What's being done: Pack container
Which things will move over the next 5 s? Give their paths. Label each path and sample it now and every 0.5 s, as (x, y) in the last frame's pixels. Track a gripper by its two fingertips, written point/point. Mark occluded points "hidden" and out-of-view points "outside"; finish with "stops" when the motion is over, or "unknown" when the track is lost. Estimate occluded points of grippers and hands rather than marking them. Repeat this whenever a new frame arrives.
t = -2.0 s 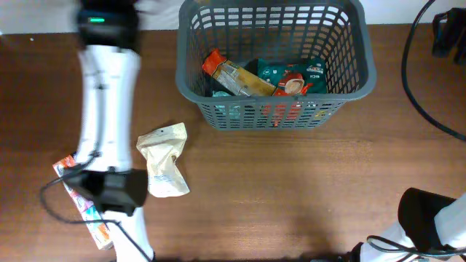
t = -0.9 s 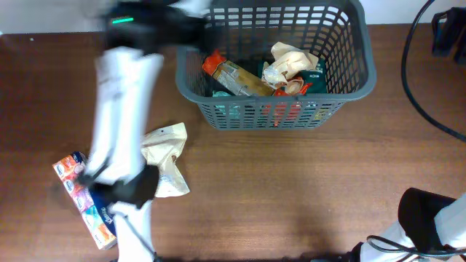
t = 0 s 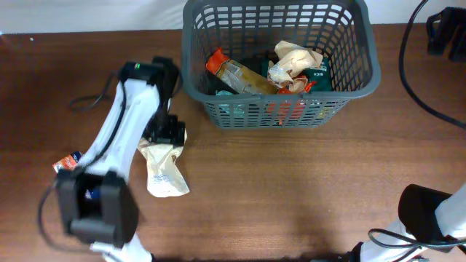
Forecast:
beige paper pouch: (164, 160) (166, 162) (178, 142) (164, 78) (152, 28) hidden (288, 15) (301, 60) (299, 65) stops
robot's left gripper: (137, 146)/(175, 148) (143, 197)/(178, 192) (159, 174)/(173, 172) (147, 144)/(151, 144) (102, 47)/(108, 47) outside (260, 25)/(264, 28) (260, 58)/(280, 72) outside (36, 109)/(61, 86) (71, 169)/(93, 148)
robot's right gripper: (430, 21)/outside (427, 23)/outside (424, 26)/outside stops

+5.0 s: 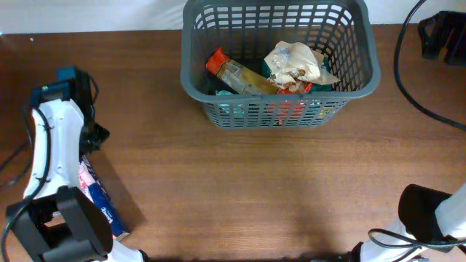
blue multicoloured tissue pack: (90, 200) (90, 200) (87, 194) (104, 95) hidden (268, 44) (250, 63) stops
robot's left gripper: (71, 169)/(93, 148) (75, 200)/(96, 178) (86, 182)/(90, 179) (87, 116)/(92, 113) outside (279, 45)/(283, 50) (260, 40)/(283, 65) outside outside outside/(54, 2) (6, 27)/(59, 11)
robot's right gripper: (421, 25)/outside (421, 26)/outside (421, 26)/outside (421, 25)/outside (421, 26)/outside (420, 29)/outside (421, 26)/outside (434, 31)/outside outside (399, 233)/(464, 248) (366, 209)/(417, 210)

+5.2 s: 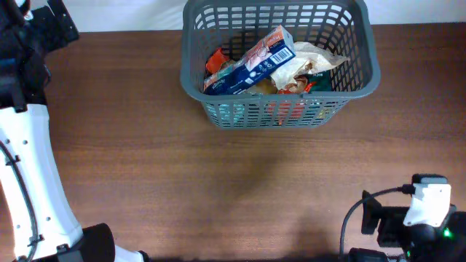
robot's left gripper: (7, 27)/(59, 11) (8, 27)/(60, 11) (8, 27)/(60, 11) (8, 28)/(60, 11) (8, 28)/(60, 11) (8, 28)/(60, 11) (8, 28)/(60, 11) (8, 28)/(60, 11) (19, 45)/(70, 27) (76, 146)/(121, 129) (106, 155)/(142, 144)
robot's right gripper: (365, 193)/(414, 193) (361, 191)/(408, 191) (365, 176)/(414, 176) (345, 157)/(393, 146) (325, 160)/(365, 149) (323, 163)/(361, 153) stops

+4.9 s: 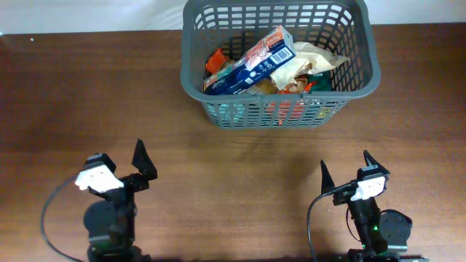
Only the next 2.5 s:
robot's left gripper: (103, 153)/(139, 142) (108, 156)/(146, 148) (113, 169)/(150, 160) (116, 174)/(152, 165) stops

